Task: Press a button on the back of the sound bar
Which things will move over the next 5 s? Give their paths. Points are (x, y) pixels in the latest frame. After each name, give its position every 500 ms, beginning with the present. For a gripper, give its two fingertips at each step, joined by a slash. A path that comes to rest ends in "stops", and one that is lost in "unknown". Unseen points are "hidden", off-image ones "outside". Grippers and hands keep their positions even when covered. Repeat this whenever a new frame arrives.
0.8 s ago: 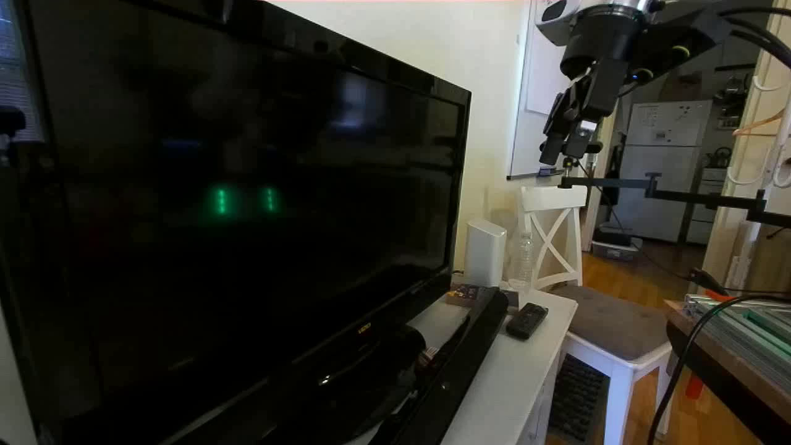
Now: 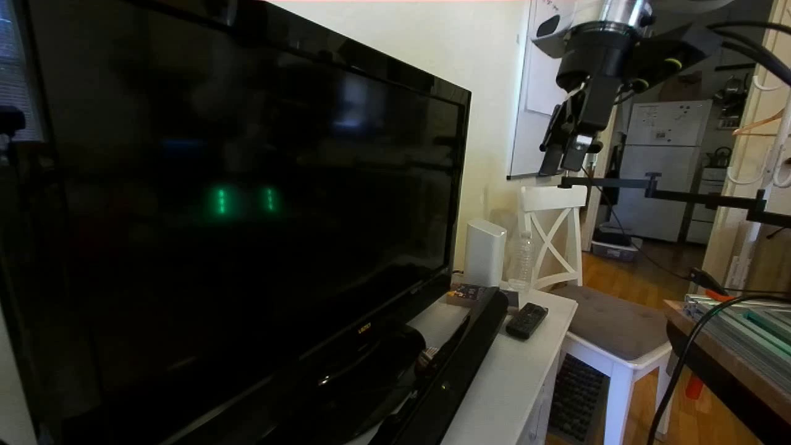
gripper: (548, 174)/(566, 170) (526, 224)/(526, 228) (491, 266)/(489, 268) (484, 273)/(484, 273) (470, 303)/(469, 303) (445, 326)/(445, 326) (436, 335)/(436, 335) (436, 340)/(436, 340) stops

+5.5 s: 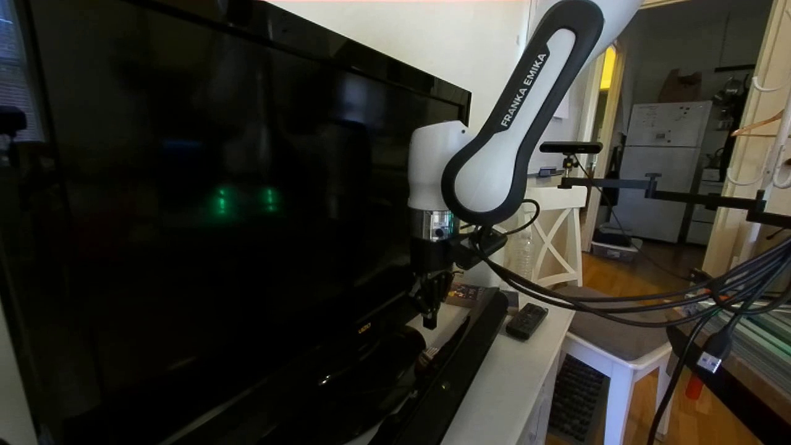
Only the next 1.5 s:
gripper: (431, 327)/(431, 327) (439, 312)/(439, 312) (480, 293)/(473, 297) (511, 222)/(494, 233)

